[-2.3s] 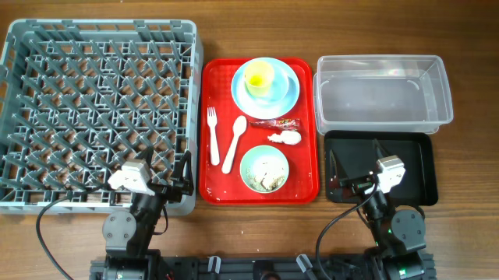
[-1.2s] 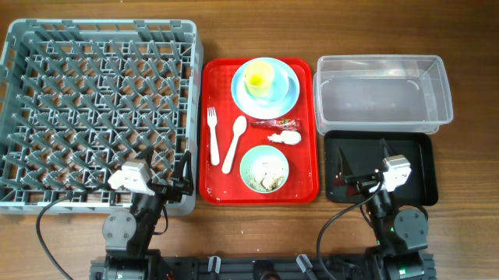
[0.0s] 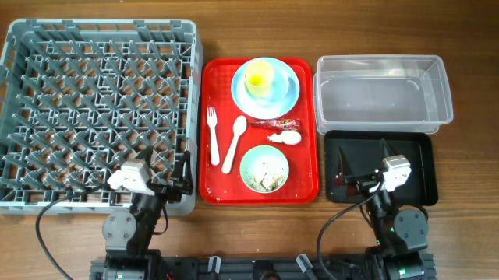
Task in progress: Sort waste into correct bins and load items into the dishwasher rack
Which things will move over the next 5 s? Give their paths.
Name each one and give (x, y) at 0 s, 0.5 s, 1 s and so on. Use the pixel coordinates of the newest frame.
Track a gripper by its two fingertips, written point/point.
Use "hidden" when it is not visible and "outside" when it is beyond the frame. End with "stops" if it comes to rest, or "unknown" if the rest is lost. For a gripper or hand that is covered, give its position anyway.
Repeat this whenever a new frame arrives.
robot's left gripper: (151, 147)/(186, 152) (117, 121)/(163, 131) (148, 65)/(189, 50) (206, 104)/(206, 104) (223, 138)/(224, 138) (215, 140)/(222, 140) (212, 132)/(225, 133) (213, 133)/(220, 134) (222, 135)/(230, 135) (224, 134)/(232, 135) (222, 139)/(223, 139)

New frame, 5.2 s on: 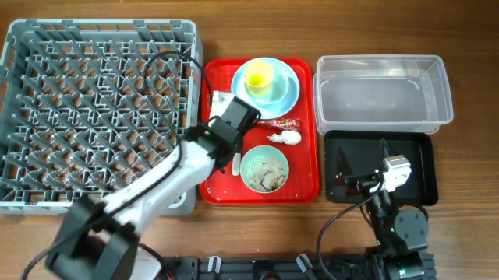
robot's left gripper: (219, 132)/(219, 132) (172, 109)/(173, 109) (175, 122)/(185, 122) (228, 137)/(230, 137) (233, 144)/(242, 144) (234, 142)/(243, 142) (224, 141)/(231, 141) (231, 140)/(232, 140) (231, 140)/(232, 140) (221, 124)/(222, 124) (177, 116)/(177, 116)

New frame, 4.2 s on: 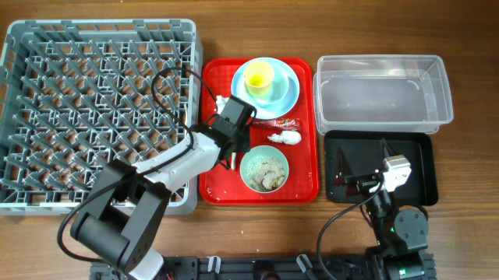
white plastic spoon: (235, 141) hidden hidden hidden hidden hidden (177, 124) stops
robot's left gripper: (236, 138)/(236, 138) (190, 103)/(190, 103) (172, 119)/(180, 119) (175, 104)/(184, 103) (191, 144)/(191, 144) (183, 153)/(202, 150) (182, 187)/(183, 187) (173, 202)/(181, 200) (207, 123)/(220, 117) (252, 47)/(263, 43) (273, 71)/(281, 72)

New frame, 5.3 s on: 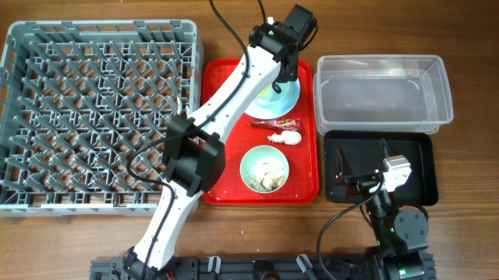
white plastic spoon: (178, 126) (178, 126) (178, 126) (178, 126) (175, 134) (174, 136) (175, 136) (175, 136) (175, 136) hidden (175, 129)
yellow cup: (259, 78) (261, 82) (237, 43) (203, 62) (180, 85) (173, 92) (175, 93) (175, 93) (175, 93) (174, 91) (175, 84)
clear plastic bin: (383, 93) (383, 93) (383, 93) (383, 93) (388, 94) (391, 95) stops
light blue plate: (265, 89) (265, 89) (265, 89) (265, 89) (270, 90) (273, 91) stops
robot's left gripper: (271, 72)/(277, 73) (269, 82)/(273, 82) (244, 35)/(244, 35) (193, 58)/(193, 58) (167, 82)/(173, 76) (134, 70)/(161, 53) (187, 101)/(198, 100) (176, 79)/(177, 78) (160, 105)/(179, 100) (180, 156)/(206, 149) (192, 139)/(193, 139)

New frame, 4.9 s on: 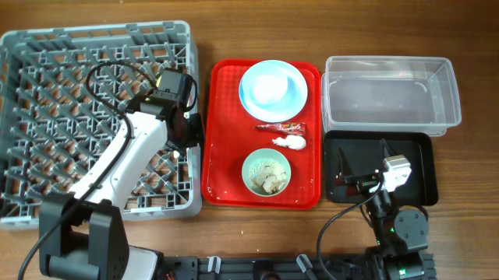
yellow cup: (170, 82) (196, 89) (181, 84) (172, 80) hidden hidden hidden (179, 82) stops
green bowl: (266, 172) (283, 171) stops
grey dishwasher rack: (97, 124) (117, 121) (104, 118) stops
red tray: (263, 134) (278, 132) stops
clear plastic bin: (391, 95) (404, 95) (408, 95) stops
black bin: (380, 168) (395, 169) (397, 170) stops
light blue plate: (273, 91) (283, 89) (287, 90) stops
light blue bowl: (265, 85) (274, 83) stops
red wrapper: (282, 128) (296, 125) stops
crumpled white tissue: (291, 142) (305, 140) stops
rice and food scraps: (268, 177) (285, 176) stops
robot's left gripper: (193, 140)/(194, 140) (213, 146)/(215, 146) (205, 140)/(206, 140) (193, 136)/(194, 136) (188, 139)/(214, 137) (129, 80)/(174, 65) stops
robot's right gripper: (340, 147)/(380, 140) (340, 147)/(380, 140) (340, 147)/(380, 140) (340, 147)/(380, 140) (340, 147)/(380, 140) (340, 147)/(380, 140) (355, 141)/(397, 137) (345, 81)/(364, 81) (352, 96)/(356, 96) (344, 100)/(358, 101) (343, 112)/(359, 113)

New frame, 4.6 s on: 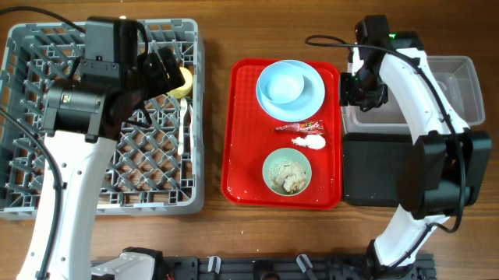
green bowl: (287, 172) (285, 172) (283, 172) (281, 172) (281, 172) (281, 172) (281, 172) (282, 175) (289, 182) (365, 178) (381, 156)
clear plastic bin: (412, 95) (408, 96) (404, 97) (400, 99) stops
light blue plate: (290, 91) (286, 91) (283, 91) (279, 91) stops
light blue bowl: (281, 83) (278, 83) (274, 84) (270, 84) stops
rice and food scraps: (288, 177) (286, 177) (284, 177) (282, 177) (282, 177) (282, 177) hidden hidden hidden hidden (386, 169)
robot's right gripper: (343, 104)/(361, 105) (345, 115)/(355, 116) (339, 112)/(344, 113) (330, 111)/(336, 111) (335, 86)/(361, 86) (246, 165)/(266, 158) (257, 189)/(271, 186) (261, 190)/(268, 189) (266, 186)/(267, 186) (346, 168)/(346, 168) (376, 146)/(376, 146)

